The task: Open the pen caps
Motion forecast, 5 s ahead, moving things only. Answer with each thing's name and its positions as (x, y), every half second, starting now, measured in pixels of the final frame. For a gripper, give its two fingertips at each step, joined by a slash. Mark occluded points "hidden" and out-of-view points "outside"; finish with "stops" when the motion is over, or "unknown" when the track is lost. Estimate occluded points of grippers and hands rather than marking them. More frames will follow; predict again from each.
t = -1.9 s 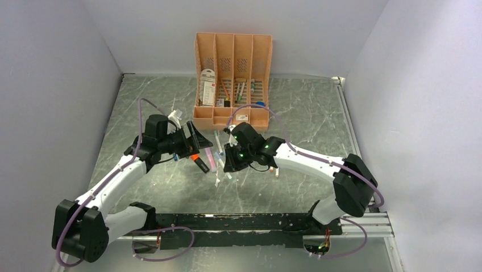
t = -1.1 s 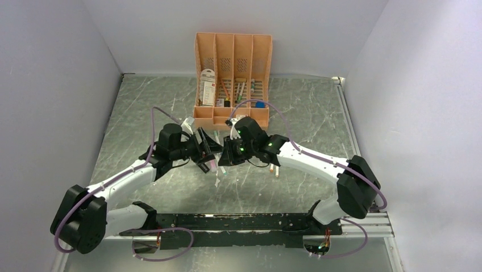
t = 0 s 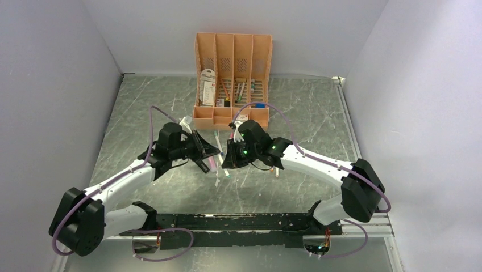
white pen with teal end: (224, 166) (224, 168) (236, 165) (249, 162) (261, 159) (269, 159) stops
light blue pen cap: (219, 155) (221, 156) hidden hidden hidden hidden hidden hidden (185, 161) stops
robot's left gripper: (218, 151)/(219, 150) (219, 153)/(220, 153) (221, 154)/(222, 154) (203, 116)/(204, 115) (194, 142)/(195, 141) (192, 148)/(194, 147) (191, 152)/(192, 151) (185, 158)/(187, 157) (181, 162)/(184, 161) (178, 160)/(192, 155) (179, 152)/(198, 148)
robot's right gripper: (223, 166)/(225, 165) (221, 168)/(226, 167) (225, 171)/(226, 171) (233, 183)/(234, 183) (260, 161)/(261, 161) (269, 159)/(272, 159) (268, 156)/(274, 156) (263, 157)/(269, 157) (256, 162)/(263, 162) (247, 149)/(256, 149) (239, 140)/(252, 140)

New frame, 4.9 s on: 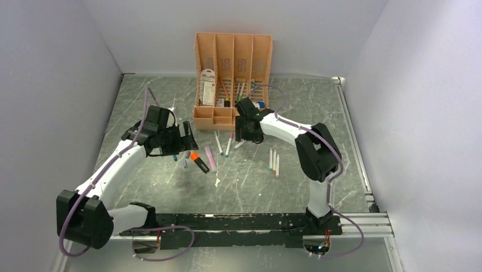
white pen with pale end: (242, 143) (242, 143) (242, 152) (240, 160) (233, 162) (229, 164) (228, 166) (227, 168) (227, 170) (228, 172) (236, 170)
grey-blue pen cap: hidden hidden hidden (237, 149) (229, 152) (225, 155) (224, 156) (224, 157) (224, 158) (225, 160) hidden
robot's left gripper: (179, 152)/(197, 147) (181, 154)/(199, 151) (184, 155)/(201, 153) (204, 160)/(214, 154) (216, 156)/(228, 150) (217, 156)/(229, 149) (221, 153)/(226, 149) (226, 150)/(227, 149) (226, 154)/(228, 153) (226, 154)/(228, 153) (226, 140)/(228, 139)
robot's right gripper: (239, 140)/(252, 140) (237, 142)/(246, 142) (243, 156)/(245, 156) (240, 160)/(241, 159) (231, 163)/(232, 163) (230, 163)/(231, 163) (229, 164)/(230, 164) (228, 166)/(229, 166) (224, 166)/(231, 164) (225, 167)/(226, 167) (227, 176)/(228, 176)

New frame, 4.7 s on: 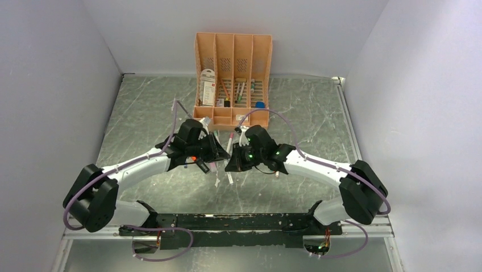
white pen with pale end: (228, 173) (243, 168) (258, 163) (267, 160) stops
grey-blue pen cap: (226, 161) hidden hidden hidden hidden hidden hidden (177, 161) stops
robot's left gripper: (227, 156)/(229, 155) (212, 104)/(213, 103) (197, 141)/(199, 140) (195, 146)/(197, 145) (195, 148)/(197, 148) (188, 156)/(190, 155) (179, 161)/(181, 161) (175, 163)/(187, 160) (176, 141)/(196, 136) (181, 150)/(199, 147) (183, 154)/(200, 152)
robot's right gripper: (227, 170)/(228, 170) (232, 189)/(233, 189) (255, 161)/(256, 161) (267, 158)/(269, 158) (266, 156)/(270, 156) (262, 150)/(268, 150) (259, 158)/(265, 157) (257, 158)/(263, 158) (233, 148)/(253, 145) (225, 147)/(237, 145) (231, 147)/(232, 147)

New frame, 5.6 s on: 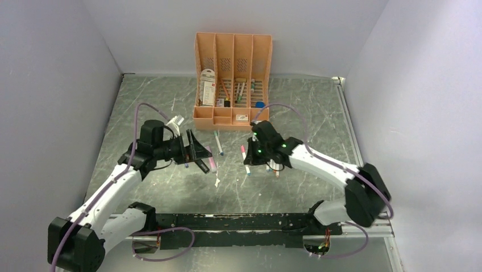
white pen with light blue end: (246, 163) (241, 174) (234, 174) (229, 174) (229, 175) (229, 176) (230, 179) (234, 181) (247, 171) (261, 159) (263, 160)
pink pen cap: (242, 150) (236, 160) (228, 160) (224, 160) hidden hidden hidden hidden hidden hidden hidden
robot's left gripper: (199, 158)/(211, 154) (219, 159)/(229, 154) (224, 162)/(235, 156) (224, 160)/(231, 156) (228, 159)/(228, 159) (228, 160)/(229, 160) (228, 161)/(228, 161) (201, 100)/(202, 99) (192, 137)/(192, 137) (188, 151)/(188, 151) (187, 152)/(188, 152)
robot's right gripper: (246, 163)/(247, 162) (241, 173)/(242, 173) (230, 168)/(231, 168) (229, 172)/(229, 172) (229, 172)/(230, 172) (223, 170)/(232, 169) (227, 174)/(228, 174) (232, 187)/(233, 187) (247, 160)/(248, 160) (262, 156)/(263, 155) (261, 156)/(264, 155)

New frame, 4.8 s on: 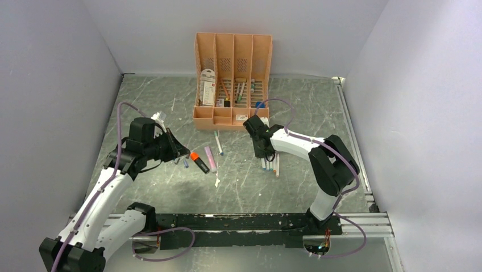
white pen with dark blue end: (219, 145) (219, 145) (219, 145) (219, 145) (219, 145) (219, 145) (219, 145) (219, 145) (226, 151) (237, 157) (239, 159)
green pen cap: (216, 134) (216, 134) (216, 134) (216, 134) (216, 134) (216, 134) (216, 134) hidden hidden (233, 145) (233, 146)
robot's left gripper: (188, 151)/(188, 151) (187, 155)/(189, 155) (182, 157)/(185, 157) (180, 162)/(183, 161) (179, 163)/(185, 161) (173, 139)/(193, 134) (171, 142)/(191, 137) (170, 148)/(190, 143) (173, 150)/(192, 146) (185, 150)/(202, 145) (191, 151)/(205, 145)
robot's right gripper: (262, 156)/(264, 155) (262, 156)/(265, 155) (258, 147)/(263, 146) (257, 154)/(262, 153) (256, 155)/(261, 154) (241, 150)/(255, 148) (221, 145)/(230, 142) (218, 149)/(226, 146) (226, 152)/(227, 151) (241, 162)/(242, 162) (241, 164)/(242, 163)

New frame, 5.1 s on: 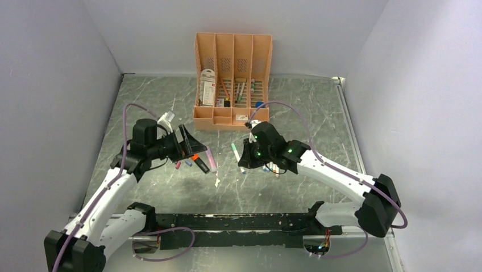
white pen with dark blue end: (239, 160) (230, 160) (223, 160) (221, 162) (221, 163) (221, 164) (224, 171) (229, 181) (238, 182) (256, 159) (258, 161)
green pen cap: (233, 147) (224, 145) (217, 146) (215, 149) hidden hidden hidden hidden hidden hidden hidden
robot's left gripper: (194, 154)/(206, 147) (200, 151)/(208, 143) (208, 152)/(218, 144) (213, 149)/(219, 143) (216, 148)/(219, 145) (219, 149)/(220, 148) (220, 150)/(221, 149) (218, 130)/(220, 129) (196, 108)/(198, 107) (187, 146)/(188, 145) (187, 148)/(188, 148)
robot's right gripper: (240, 163)/(241, 163) (231, 164)/(232, 163) (224, 162)/(224, 162) (221, 162)/(222, 162) (221, 162)/(221, 162) (220, 163)/(224, 162) (219, 160)/(220, 160) (225, 164)/(226, 164) (236, 179)/(237, 179) (255, 156)/(256, 156) (257, 157)/(259, 157)

